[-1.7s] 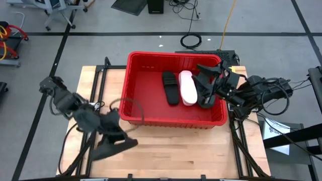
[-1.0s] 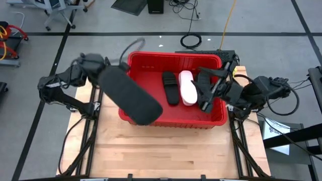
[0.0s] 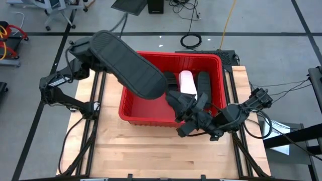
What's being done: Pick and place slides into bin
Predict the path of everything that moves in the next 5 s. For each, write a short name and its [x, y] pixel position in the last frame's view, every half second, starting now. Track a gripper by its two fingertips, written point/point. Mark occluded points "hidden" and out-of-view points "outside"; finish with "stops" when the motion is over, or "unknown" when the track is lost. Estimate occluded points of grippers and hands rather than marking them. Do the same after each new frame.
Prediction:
black slide sandal: [128, 65] [130, 64] [132, 62] [134, 65] [136, 68] [138, 69] [142, 69] [147, 69] [154, 69] [167, 60] [181, 43]
robot's left gripper: [144, 69]/[143, 69] [148, 70]/[148, 70] [149, 66]/[148, 66] [150, 70]/[150, 70] [151, 73]/[150, 73] [152, 74]/[152, 73] [157, 75]/[157, 75] [159, 75]/[159, 75] [159, 75]/[158, 75] [161, 75]/[158, 75] [152, 69]/[151, 70]
robot's right gripper: [167, 96]/[171, 91] [163, 94]/[167, 89] [162, 96]/[165, 91] [163, 93]/[167, 89] [165, 90]/[170, 85] [165, 89]/[170, 85] [165, 87]/[169, 83] [171, 81]/[172, 79] [174, 80]/[175, 78] [190, 69]/[192, 68] [206, 54]/[208, 53]

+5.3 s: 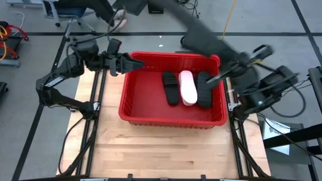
black slide sandal: [195, 29] [213, 14] [226, 1] [208, 5] [195, 6] [187, 21] [184, 43] [179, 65] [175, 78] [172, 83] [171, 85]
robot's left gripper: [144, 63]/[143, 65] [137, 62]/[135, 64] stops
robot's right gripper: [217, 43]/[220, 42] [267, 2]/outside outside [225, 7]/[227, 5] [209, 1]/outside [203, 23]/[204, 22] [194, 45]/[195, 43] [183, 66]/[184, 65] [182, 76]/[182, 75] [178, 81]/[178, 80] [177, 77]/[178, 76]

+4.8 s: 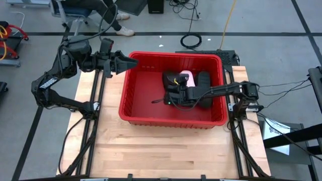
robot's right gripper: [178, 80]/[178, 78] [177, 80]/[177, 79] [177, 88]/[177, 86] [176, 95]/[176, 89] [175, 99]/[175, 91] [176, 101]/[176, 92] [177, 95]/[178, 87] [184, 94]/[186, 87] [181, 96]/[182, 89] [179, 97]/[180, 90] [177, 89]/[181, 83]

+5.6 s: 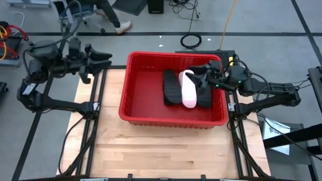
robot's left gripper: [112, 56]/[112, 61] [115, 59]/[115, 64] [107, 56]/[107, 63] [97, 59]/[97, 67] [96, 72]/[95, 79] [94, 80]/[92, 87] [102, 81]/[100, 88] [109, 85]/[106, 91] [119, 89]/[117, 94] [121, 89]/[120, 93] [122, 90]/[121, 94]
robot's right gripper: [185, 73]/[188, 67] [187, 70]/[189, 66] [202, 69]/[200, 63] [225, 72]/[222, 64] [249, 80]/[244, 72] [247, 89]/[242, 81] [242, 92]/[237, 84] [239, 93]/[235, 85] [219, 99]/[216, 92] [205, 106]/[204, 99] [206, 105]/[205, 98]

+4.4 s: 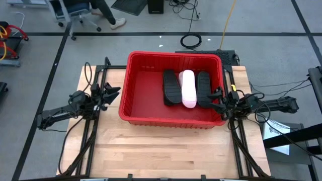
robot's left gripper: [120, 89]/[119, 93] [122, 90]/[121, 94] [124, 94]/[124, 99] stops

